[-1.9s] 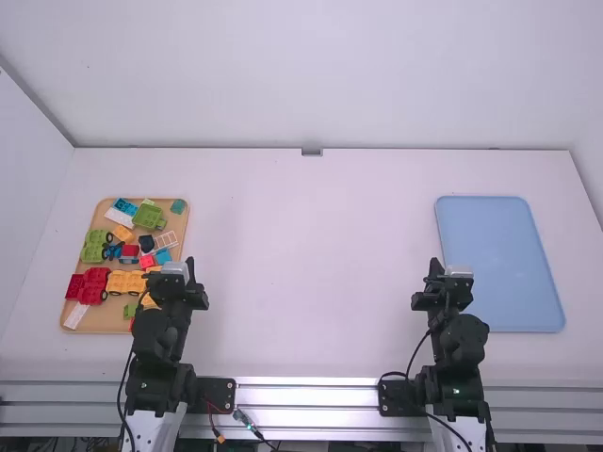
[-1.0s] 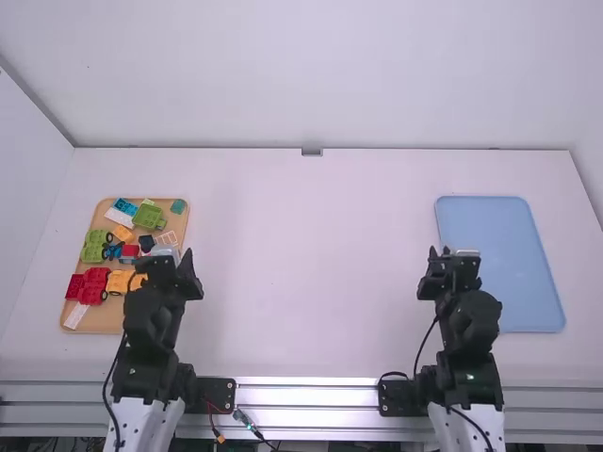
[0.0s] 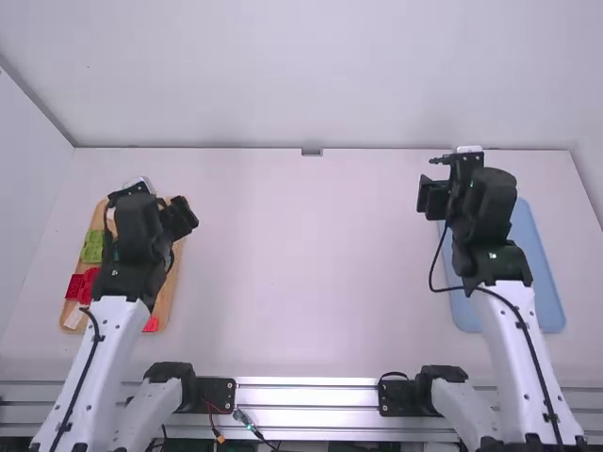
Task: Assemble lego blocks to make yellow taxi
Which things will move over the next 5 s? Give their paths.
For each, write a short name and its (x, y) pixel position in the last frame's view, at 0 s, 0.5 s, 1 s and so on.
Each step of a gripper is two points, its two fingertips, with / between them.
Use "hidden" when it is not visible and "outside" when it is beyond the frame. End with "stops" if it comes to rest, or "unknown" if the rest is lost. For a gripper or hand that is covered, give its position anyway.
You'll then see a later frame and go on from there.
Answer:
yellow wheeled car chassis: hidden (126, 282) (126, 282) (126, 282) (126, 282) (126, 282) (126, 282) (127, 283) (126, 275) (142, 265) (223, 268)
robot's left gripper: (152, 216)/(183, 200) (151, 203)/(185, 179) (123, 258)/(143, 218) (121, 286)/(133, 245) (123, 301)/(131, 267) (125, 298)/(135, 270) (124, 296)/(135, 268) (131, 299)/(140, 274) (130, 297)/(139, 277) (126, 262)/(139, 243) (241, 224)/(261, 233)
robot's right gripper: (423, 177)/(463, 174) (416, 156)/(462, 151) (414, 149)/(461, 143) (391, 153)/(437, 143) (383, 155)/(427, 142) stops

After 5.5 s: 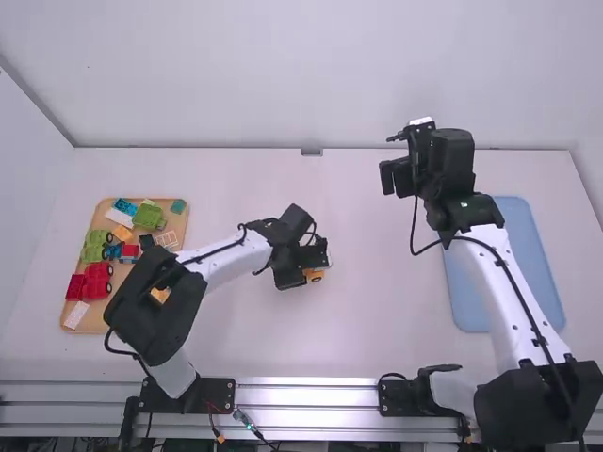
robot's left gripper: (295, 262)/(299, 283) (299, 263)/(301, 284) (298, 264)/(301, 285) (295, 256)/(301, 291) (292, 230)/(303, 265) (204, 196)/(242, 204) (139, 250)/(173, 229) (140, 302)/(154, 272) (145, 309)/(152, 276) (146, 306)/(150, 271) (147, 316)/(150, 281)

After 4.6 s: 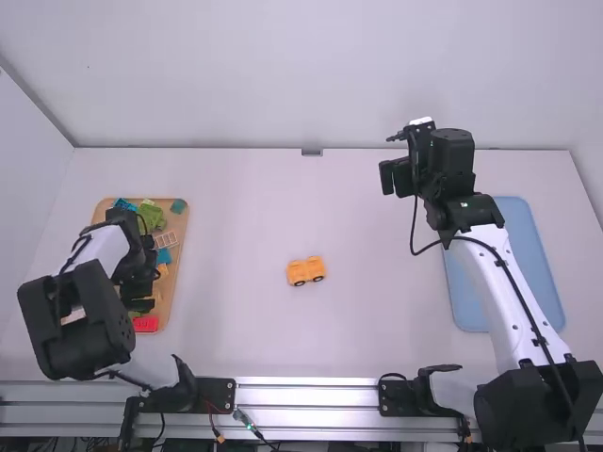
robot's left gripper: (145, 312)/(148, 277) (146, 313)/(150, 278) (146, 316)/(153, 280) (148, 313)/(152, 277) (144, 312)/(149, 276) (147, 309)/(150, 287) (150, 311)/(153, 289) (155, 308)/(157, 288) (155, 307)/(157, 287) (159, 304)/(160, 286) (160, 304)/(161, 283)

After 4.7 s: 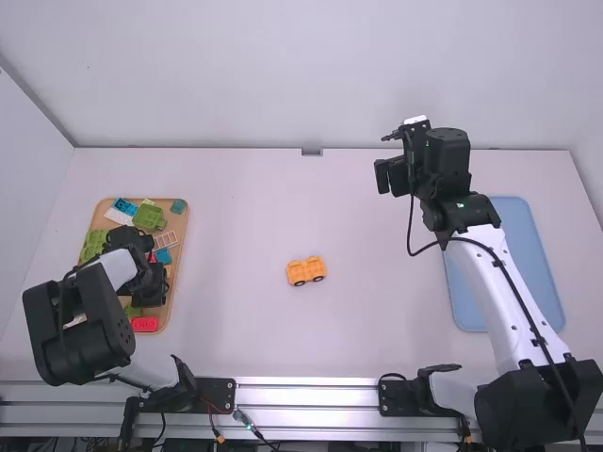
yellow sloped brick: hidden hidden hidden hidden hidden hidden (198, 195) (269, 191) (283, 191) stops
robot's left gripper: (160, 302)/(161, 288) (160, 308)/(160, 286) (158, 307)/(158, 287) (156, 301)/(156, 292) (157, 301)/(157, 291) (134, 257)/(137, 246) (201, 193)/(209, 191) (277, 190)/(281, 196) (288, 191)/(289, 199) (291, 195)/(292, 202) (292, 195)/(292, 204)
robot's right gripper: (378, 162)/(422, 148) (378, 162)/(422, 148) (378, 162)/(422, 149) (378, 162)/(422, 149) (378, 162)/(422, 149) (354, 157)/(392, 142) (313, 178)/(328, 152) (298, 197)/(294, 168) (297, 199)/(293, 174) (285, 200)/(283, 178) (284, 196)/(283, 183)

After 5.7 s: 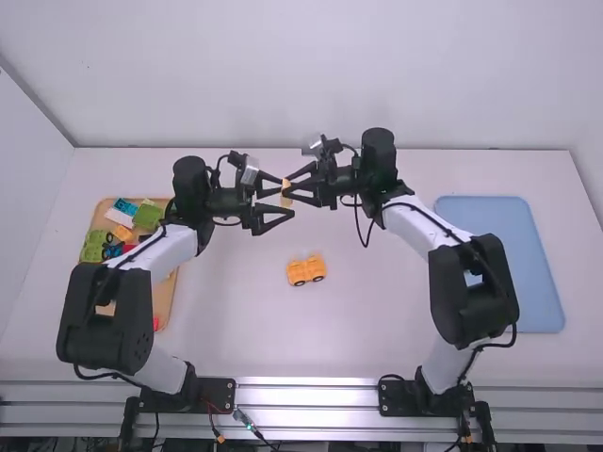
yellow sloped brick: (286, 193) (319, 200) (343, 217) (352, 251) (353, 262) (353, 262) (354, 262) (351, 262) stops
robot's left gripper: (290, 185)/(294, 213) (265, 194)/(283, 208) (224, 163)/(257, 172) (223, 160)/(256, 170) (223, 162)/(256, 171) (223, 162)/(256, 172) (223, 163)/(256, 172) stops
robot's right gripper: (284, 191)/(284, 184) (311, 173)/(317, 169) (334, 221)/(343, 216) (344, 254)/(354, 254) (350, 257)/(358, 263) (355, 259)/(359, 268) (356, 257)/(358, 267) (356, 255)/(357, 265) (351, 258)/(353, 272) (348, 247)/(354, 277) (340, 217)/(365, 245)

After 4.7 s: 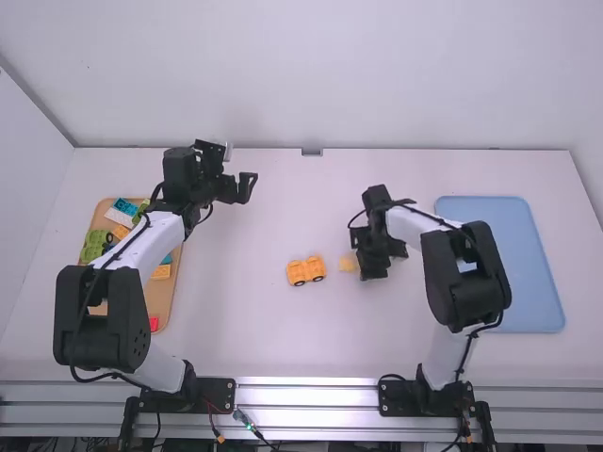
robot's left gripper: (224, 167)/(256, 176) (224, 167)/(256, 176) (224, 172)/(256, 180) (252, 184)/(273, 208) (282, 195)/(293, 229) (290, 219)/(298, 255) (294, 228)/(300, 262) (294, 228)/(301, 262) (304, 251)/(308, 285) stops
robot's right gripper: (354, 248)/(362, 279) (336, 201)/(367, 216) (362, 196)/(392, 176) (352, 243)/(349, 210) (356, 254)/(352, 217) (347, 264)/(346, 229) (344, 274)/(343, 254) (344, 269)/(344, 258) (344, 268)/(343, 258) (342, 267)/(342, 257) (342, 263)/(341, 253)

